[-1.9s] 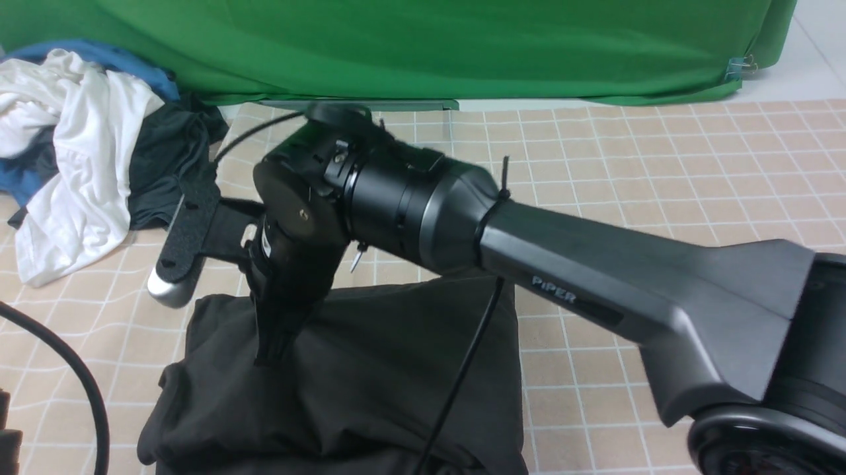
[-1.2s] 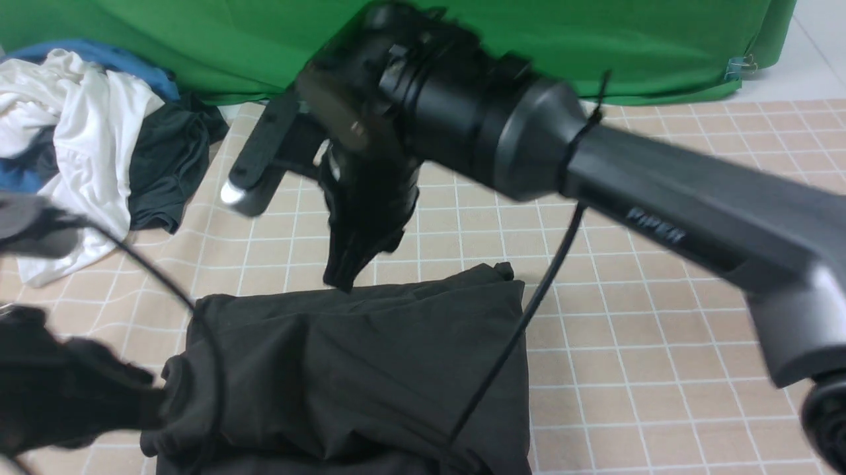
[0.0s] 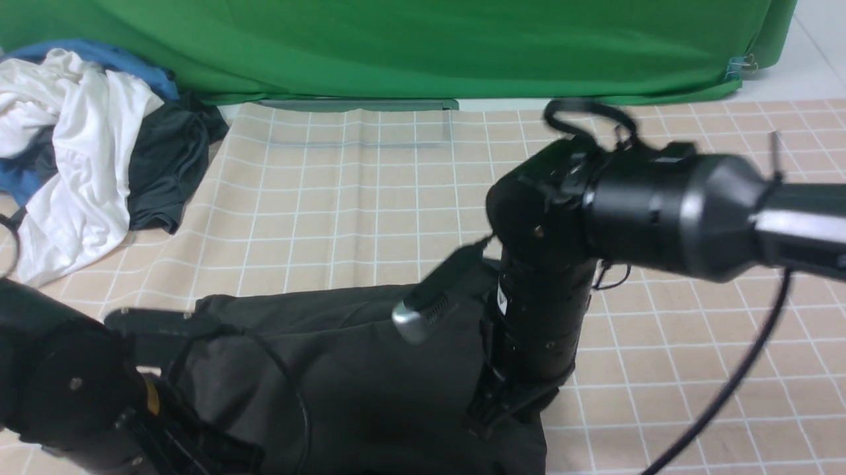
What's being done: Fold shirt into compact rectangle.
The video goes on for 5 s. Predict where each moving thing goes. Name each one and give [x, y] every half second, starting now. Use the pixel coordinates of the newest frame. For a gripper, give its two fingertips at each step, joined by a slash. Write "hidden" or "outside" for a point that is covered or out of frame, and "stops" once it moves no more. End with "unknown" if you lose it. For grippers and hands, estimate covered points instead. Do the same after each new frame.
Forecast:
dark grey shirt: [360, 400] [360, 400] [360, 400] [360, 400] [360, 400] [360, 400] [360, 400] [360, 400] [423, 351] [443, 335] [443, 335]
robot's left gripper: outside [253, 451]/[255, 452] outside [206, 457]/[208, 457] [203, 462]/[205, 462] [143, 441]/[146, 441] [120, 451]/[123, 451] [115, 461]/[118, 461] [116, 459]/[118, 459] [119, 452]/[122, 451] [120, 450]/[122, 450]
robot's right gripper: [516, 413]/[519, 410] [451, 439]/[453, 436] [542, 405]/[544, 402] [451, 280]/[465, 263] [449, 313]/[469, 280] [508, 195]/[511, 192] [491, 253]/[536, 225] [473, 308]/[502, 293] [534, 226]/[542, 223] [580, 204]/[611, 191] outside

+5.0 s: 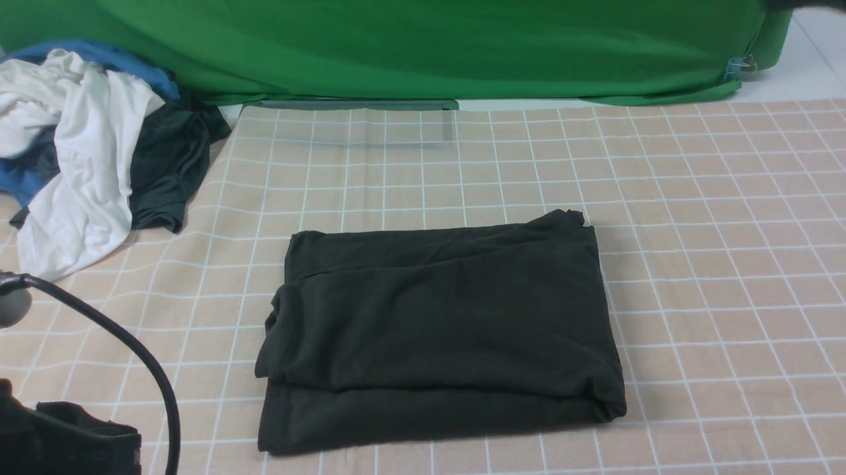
robot's left gripper: [120, 450]/[122, 450] [131, 406]/[134, 406] [121, 368]/[123, 368] [81, 278]/[83, 278] [60, 254]/[63, 255] [31, 399]/[34, 399] stops

